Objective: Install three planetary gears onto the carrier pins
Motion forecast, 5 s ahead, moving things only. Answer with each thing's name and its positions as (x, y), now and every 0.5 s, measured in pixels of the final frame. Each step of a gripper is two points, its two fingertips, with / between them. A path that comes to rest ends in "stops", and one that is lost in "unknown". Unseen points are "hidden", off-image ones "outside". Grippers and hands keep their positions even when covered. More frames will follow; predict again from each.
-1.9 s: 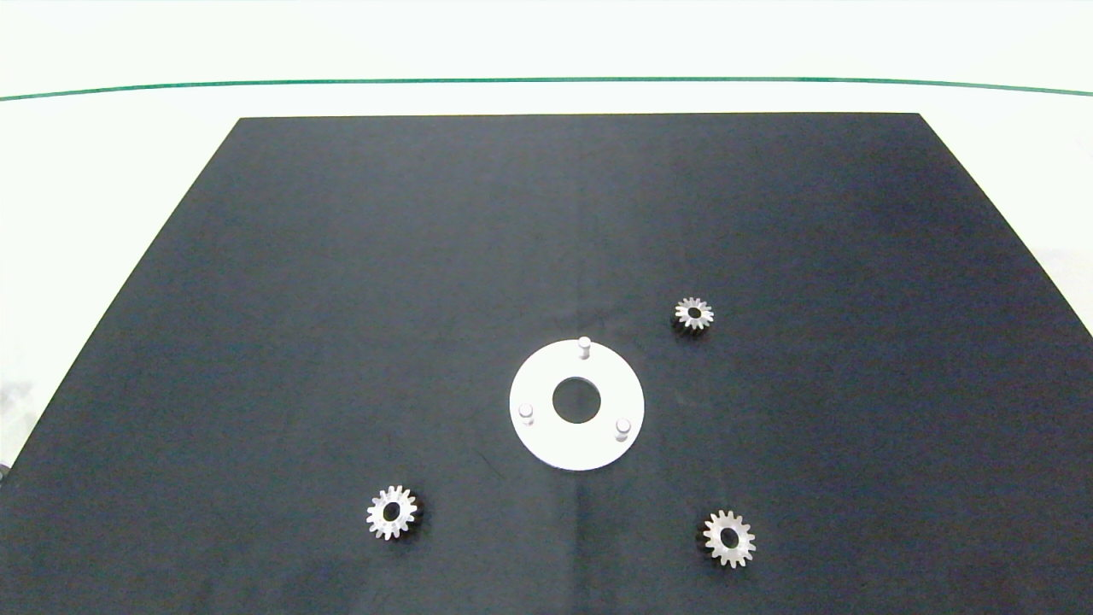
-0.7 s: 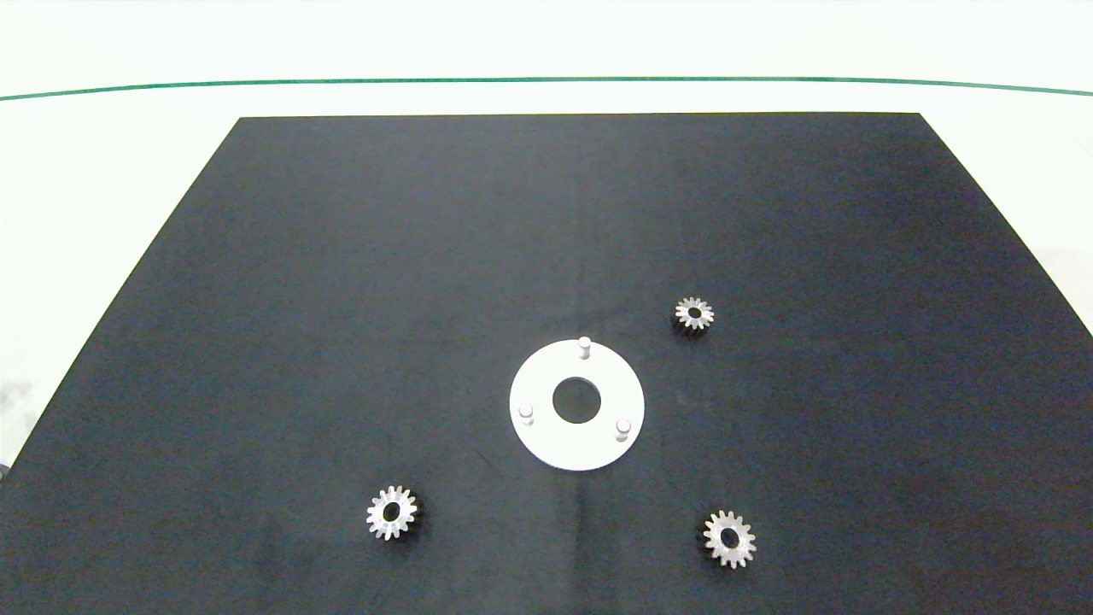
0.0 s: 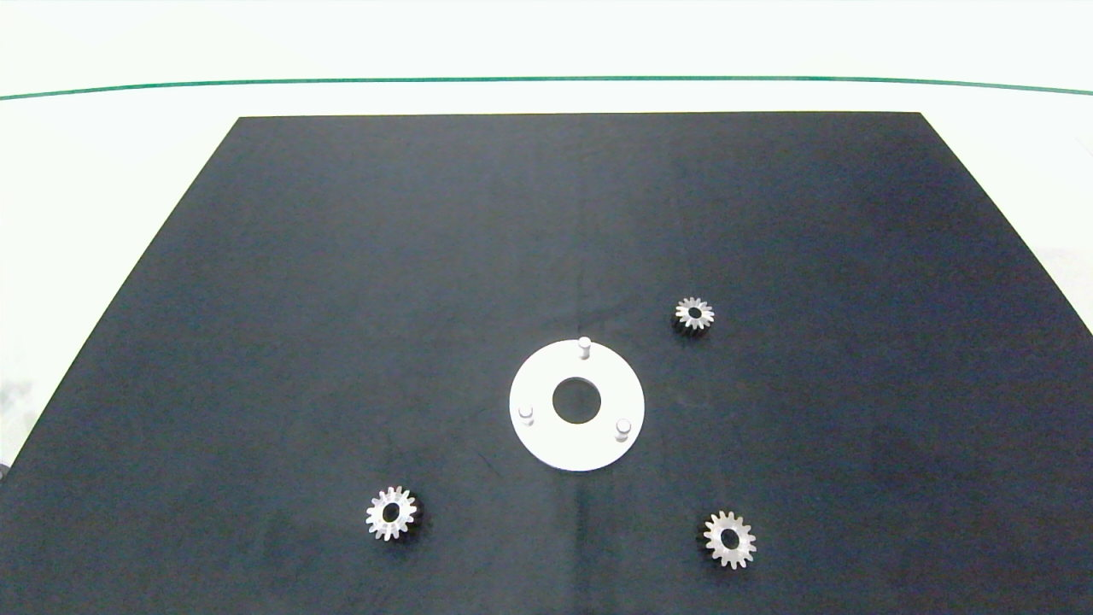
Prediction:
robot's right gripper: outside outside outside outside/(1028, 538) outside/(943, 520) outside/(903, 527) outside/(835, 515) outside/(811, 519) (728, 612)/(785, 507) (714, 604)/(772, 504) (700, 595)/(759, 499)

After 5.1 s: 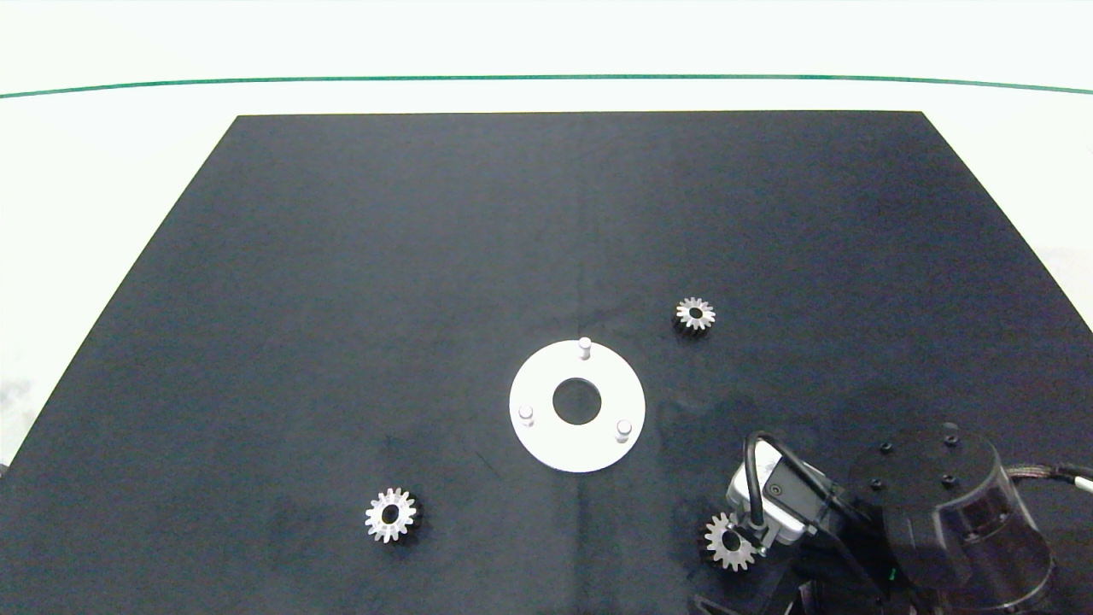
silver gear: (729, 542) (729, 542) (729, 542) (729, 542) (726, 543) (729, 546) (735, 544) (727, 500) (706, 455) (675, 438) (656, 431)
robot's left gripper: outside outside outside outside outside outside outside outside outside outside/(13, 608) outside/(18, 600)
robot's right gripper: (699, 594)/(758, 500) (694, 576)/(744, 500) (698, 571)/(738, 508) (694, 555)/(725, 508) (699, 549)/(721, 516) (706, 545)/(719, 526) (715, 540)/(722, 530) (715, 502)/(722, 492) (687, 447)/(695, 438) (658, 437)/(666, 428) (644, 428)/(651, 419)

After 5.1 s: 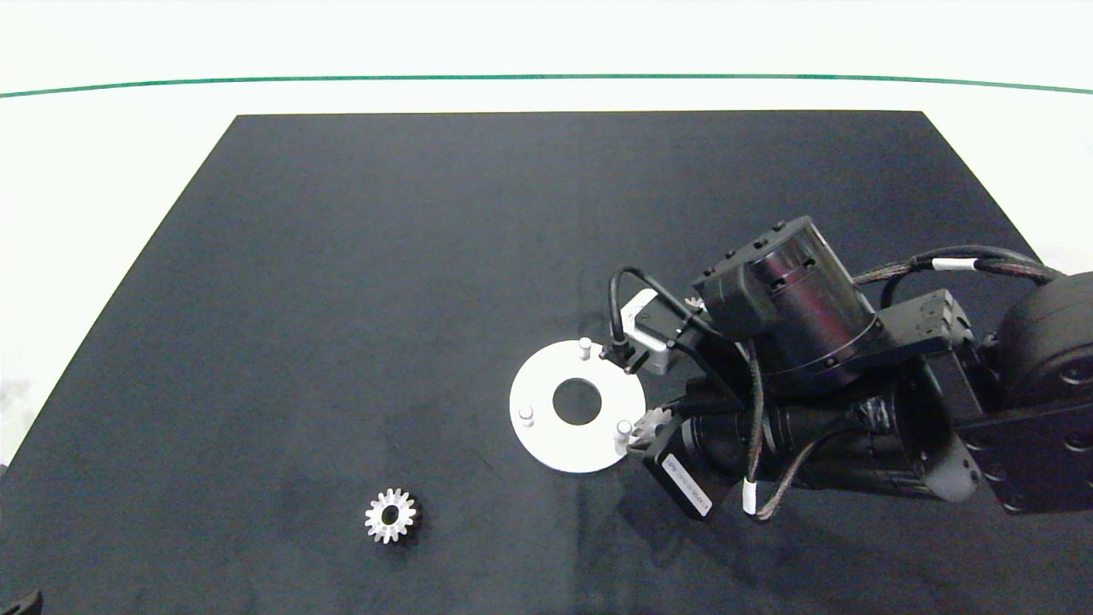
silver gear: (654, 430) (640, 427) (639, 424) (631, 422) (627, 422) (627, 424) stops
robot's left gripper: outside/(19, 600) outside/(21, 599) outside/(22, 590) outside/(24, 584) outside/(27, 584) outside/(28, 582) outside/(28, 579) stops
robot's right gripper: (642, 430)/(649, 421) (628, 427)/(636, 418) (625, 422)/(633, 413) (617, 421)/(624, 412) (613, 419)/(620, 411) (613, 424)/(620, 415) (585, 456)/(649, 383) (587, 457)/(651, 384) (605, 453)/(671, 377) (689, 396)/(762, 335) (718, 356)/(791, 313)

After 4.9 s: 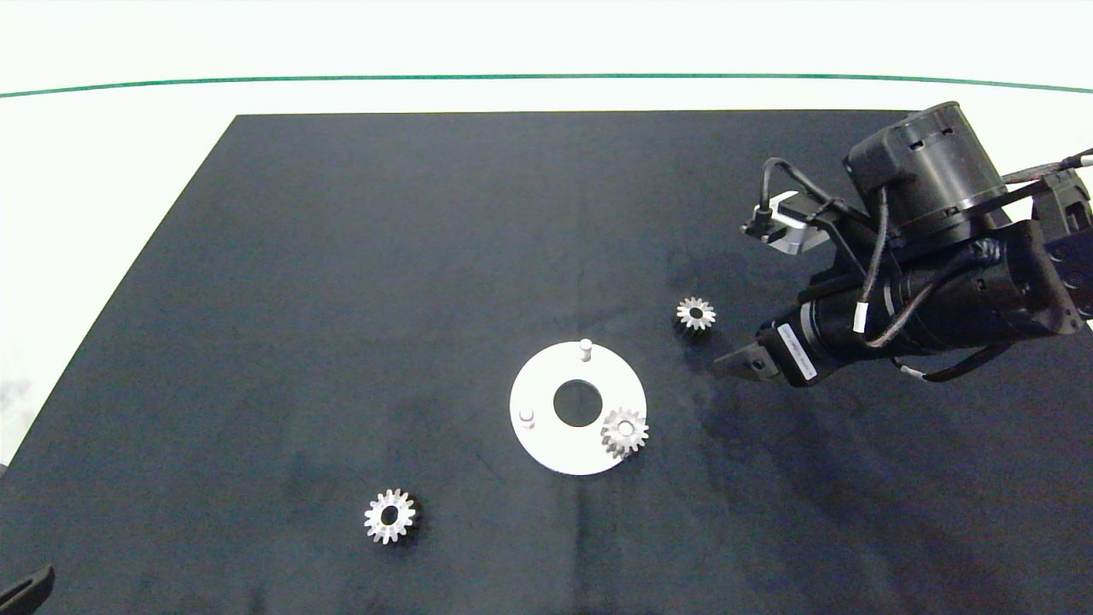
robot's right gripper: (719, 358)/(793, 313) (693, 331)/(765, 293) (679, 341)/(748, 304) (667, 335)/(735, 300) (659, 326)/(727, 292) (659, 329)/(725, 297) (662, 322)/(719, 296) (668, 328)/(715, 306) (673, 323)/(710, 307) (677, 316)/(704, 304) (686, 311)/(702, 304)

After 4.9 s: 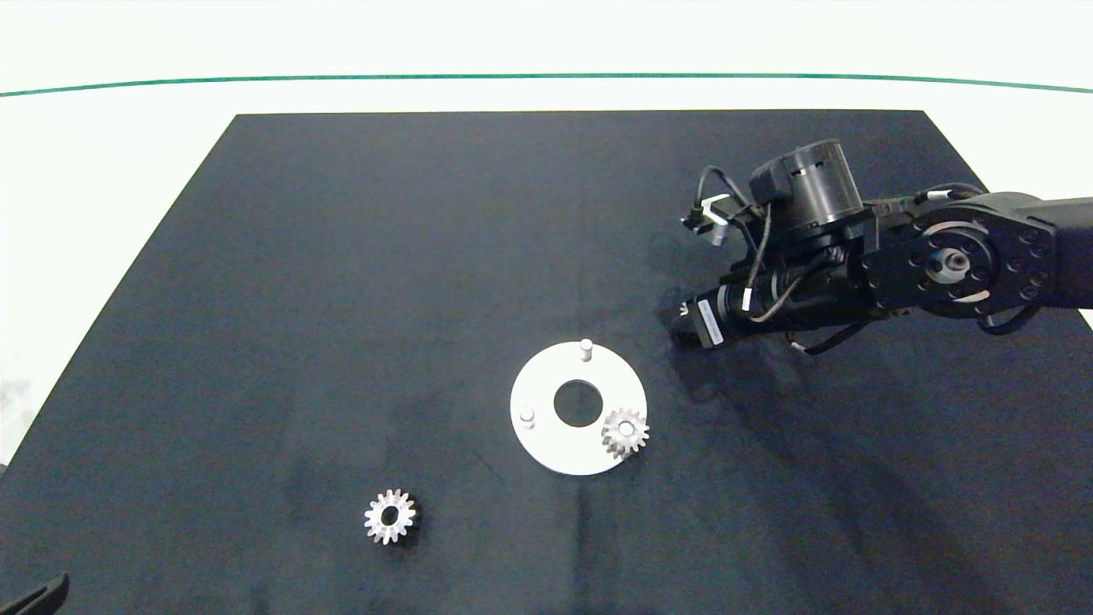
silver gear: (695, 316) (696, 320) (689, 321) (669, 316) (650, 316) (630, 324) (610, 331) (604, 330) (601, 332) stops
robot's left gripper: outside/(48, 581) outside/(51, 578) outside/(52, 576) outside/(51, 567) outside/(54, 566) outside/(55, 557) outside/(55, 555) outside/(58, 549) outside/(61, 545) stops
robot's right gripper: (685, 314)/(702, 306) (688, 323)/(696, 319) (689, 316)/(696, 313) (669, 305)/(678, 300) (637, 318)/(646, 313) (617, 317)/(625, 311) (601, 331)/(609, 325) (596, 330)/(604, 324) (593, 329)/(601, 323) (592, 333)/(599, 327) (586, 335)/(593, 329)

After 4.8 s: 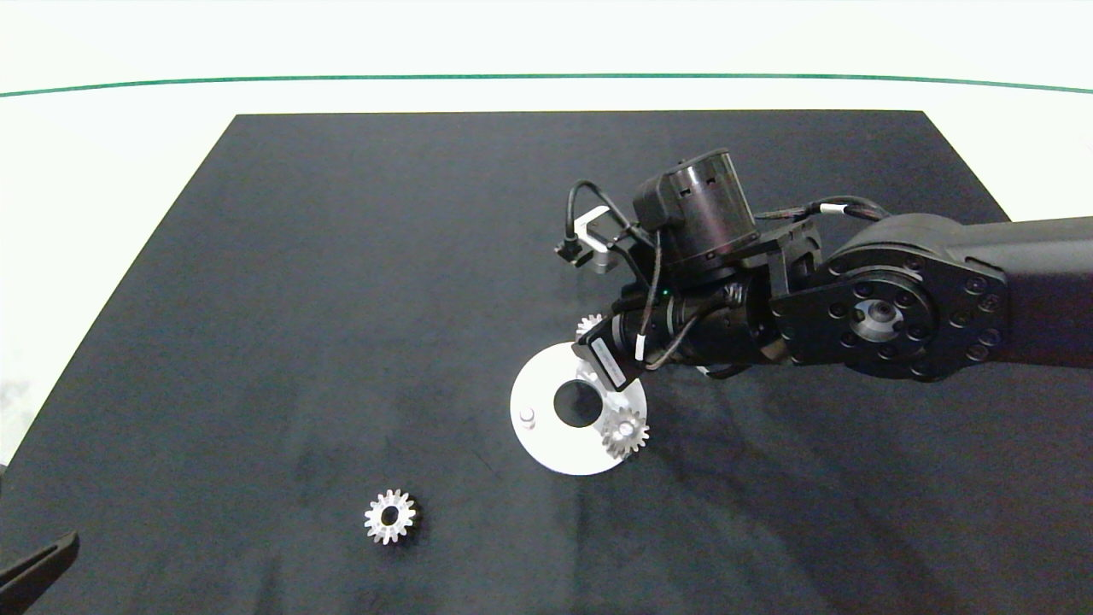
robot's left gripper: outside/(61, 539) outside/(65, 538) outside/(70, 541) outside/(72, 533) outside/(77, 532) outside/(80, 533) outside/(84, 526) stops

